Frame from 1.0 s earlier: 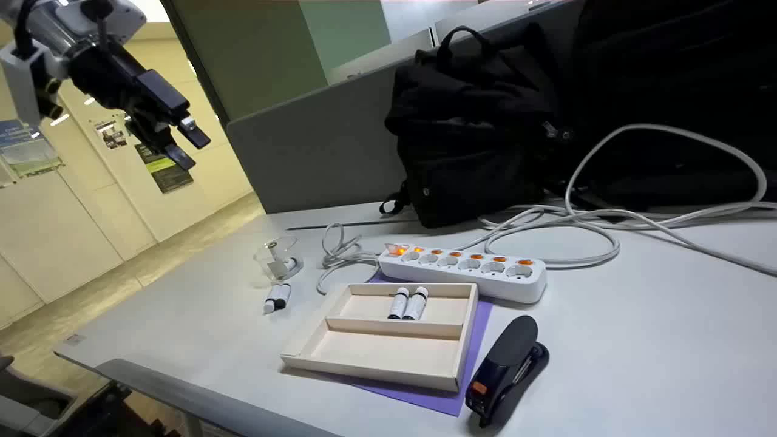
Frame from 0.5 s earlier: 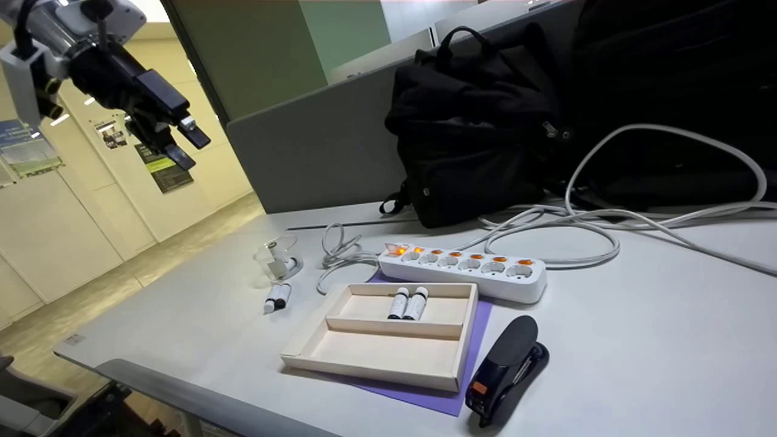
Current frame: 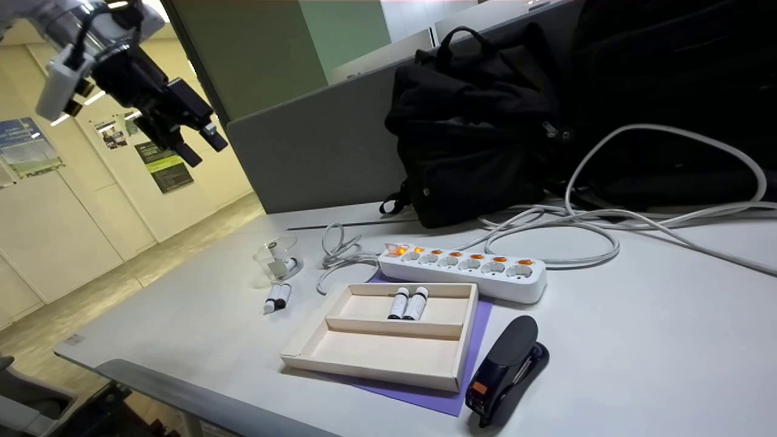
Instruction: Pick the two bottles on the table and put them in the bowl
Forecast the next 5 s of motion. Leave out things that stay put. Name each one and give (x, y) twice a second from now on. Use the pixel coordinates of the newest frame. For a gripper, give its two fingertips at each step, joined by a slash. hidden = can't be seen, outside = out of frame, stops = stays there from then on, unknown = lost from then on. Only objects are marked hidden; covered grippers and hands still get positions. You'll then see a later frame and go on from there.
small white-labelled bottle: (272, 300) (272, 300) (272, 300) (272, 300) (272, 300) (272, 300) (272, 300) (272, 299) (266, 286) (248, 253) (251, 241)
small white-labelled bottle: (283, 296) (283, 296) (283, 296) (283, 296) (283, 296) (283, 296) (283, 296) (281, 296) (276, 283) (259, 250) (262, 238)
gripper: (221, 146)/(197, 162) (263, 201)/(227, 208) (262, 220)/(225, 226) (264, 229)/(227, 235) (275, 253)/(239, 258) (283, 272)/(247, 277) (291, 286)/(255, 291) (291, 295)/(266, 299) (286, 298)/(277, 299) (264, 264)/(264, 264) (275, 214)/(275, 214)

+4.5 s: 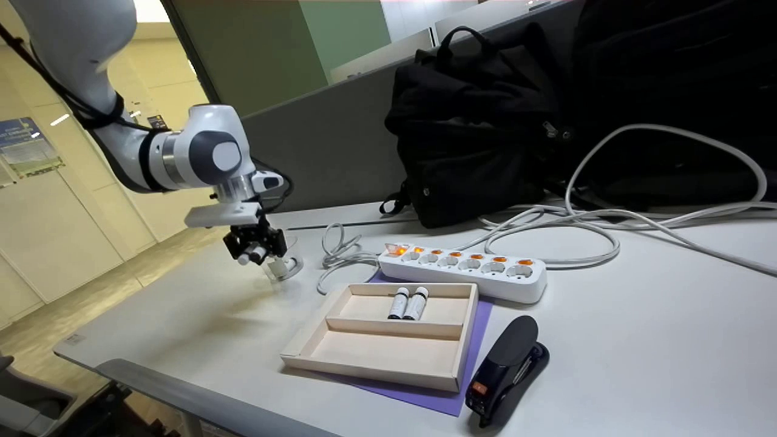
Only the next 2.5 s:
small white-labelled bottle: (248, 254) (251, 242) (254, 230) (259, 225) (268, 235) (272, 239)
small white-labelled bottle: (259, 251) (261, 239) (264, 227) (268, 222) (277, 231) (280, 237)
gripper: (265, 269)/(265, 269) (274, 215)/(274, 215) (273, 220)/(273, 220) (272, 234)/(272, 234) (283, 242)/(281, 243) (292, 240)/(273, 243)

